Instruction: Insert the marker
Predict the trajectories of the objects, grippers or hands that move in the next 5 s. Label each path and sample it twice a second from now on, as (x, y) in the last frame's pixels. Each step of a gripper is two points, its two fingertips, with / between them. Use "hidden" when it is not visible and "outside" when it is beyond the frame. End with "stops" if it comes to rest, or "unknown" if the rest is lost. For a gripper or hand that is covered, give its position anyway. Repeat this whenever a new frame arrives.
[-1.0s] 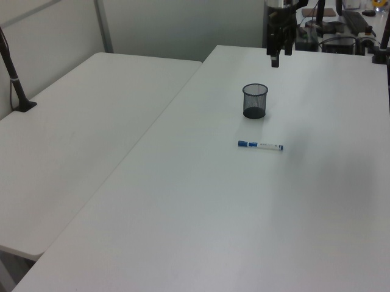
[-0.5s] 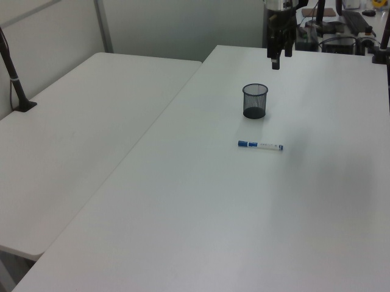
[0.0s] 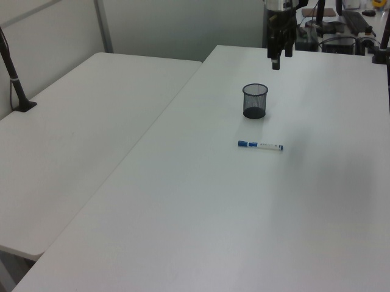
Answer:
blue and white marker: (260, 145) (260, 145) (260, 145) (260, 145) (260, 145) (260, 145) (260, 146) (259, 141) (255, 117) (252, 78) (245, 59)
gripper: (288, 58)/(277, 69) (288, 59)/(277, 71) (287, 64)/(276, 76) (268, 91)/(259, 105) (251, 123)/(243, 135) (250, 138)/(244, 151) (246, 141)/(240, 153) (243, 145)/(242, 148) (238, 126)/(237, 129) (241, 69)/(239, 70) (232, 43)/(229, 44)

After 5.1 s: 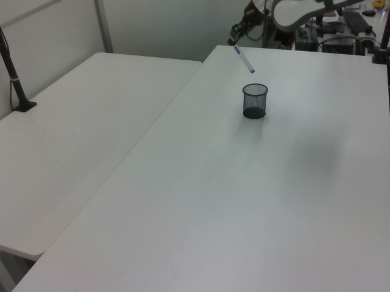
blue and white marker: (243, 57) (249, 83) (252, 93) (252, 96) stops
gripper: (232, 43)/(230, 44) (239, 68)/(237, 69) (243, 75)/(238, 79) (252, 73)/(241, 80) (258, 71)/(246, 79) (258, 71)/(246, 79) (265, 79)/(252, 88) (265, 79)/(252, 88) (272, 82)/(260, 91) (272, 64)/(260, 73) (281, 54)/(271, 62)

